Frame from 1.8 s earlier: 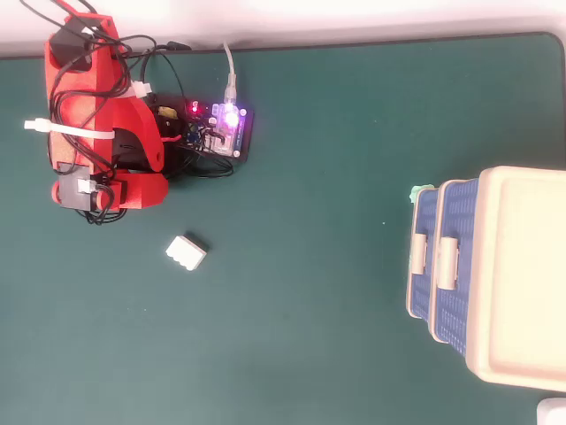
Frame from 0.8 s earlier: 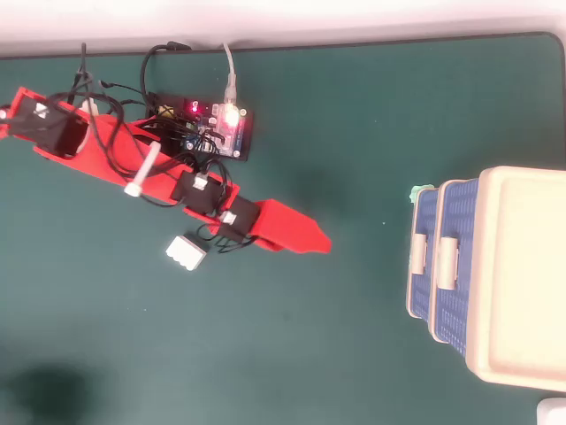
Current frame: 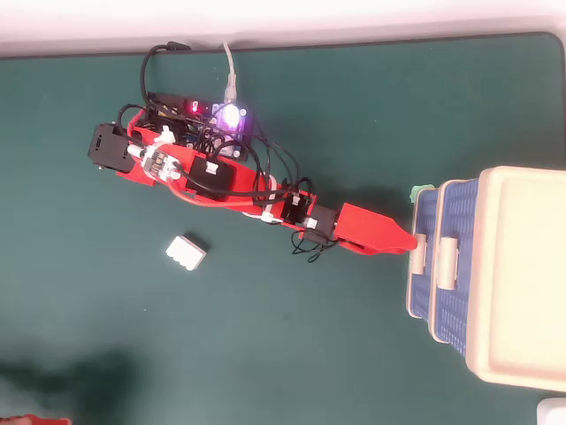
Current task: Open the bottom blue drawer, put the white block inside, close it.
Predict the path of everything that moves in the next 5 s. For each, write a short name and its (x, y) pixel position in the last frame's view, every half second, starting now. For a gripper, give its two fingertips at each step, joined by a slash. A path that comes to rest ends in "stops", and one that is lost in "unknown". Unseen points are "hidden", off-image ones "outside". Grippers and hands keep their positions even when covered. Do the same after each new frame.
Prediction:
blue drawer with cream handle: (476, 263) (476, 263) (476, 263) (422, 253) (385, 247) stops
gripper: (416, 250)/(421, 243) (435, 243)/(441, 239) (436, 249)/(438, 248) (356, 242)/(359, 242) (312, 254)/(319, 257) (205, 257)/(231, 242) (175, 283)/(198, 263) (181, 280)/(202, 260) (181, 280)/(202, 262) (182, 277)/(199, 262) (189, 272)/(199, 261)

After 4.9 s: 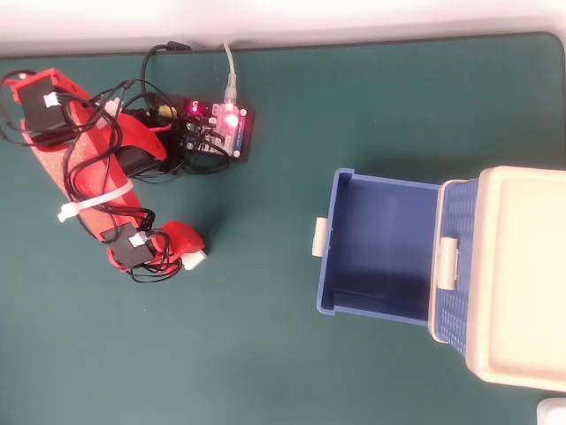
white block: (187, 251) (199, 270) (295, 263) (361, 239) (369, 218) (400, 223) (418, 227) hidden hidden hidden hidden
blue drawer with cream handle: (384, 247) (384, 247) (384, 247) (384, 247) (384, 247) (419, 254) (455, 260) (476, 263) stops
gripper: (189, 272)/(199, 261) (177, 308)/(192, 300) (357, 242)/(374, 243) (370, 232)/(397, 234) (262, 213)/(294, 212) (305, 240)/(335, 242) (407, 254)/(436, 252) (349, 283)/(382, 287) (105, 314)/(137, 319) (132, 211)/(158, 213) (131, 204)/(157, 202)

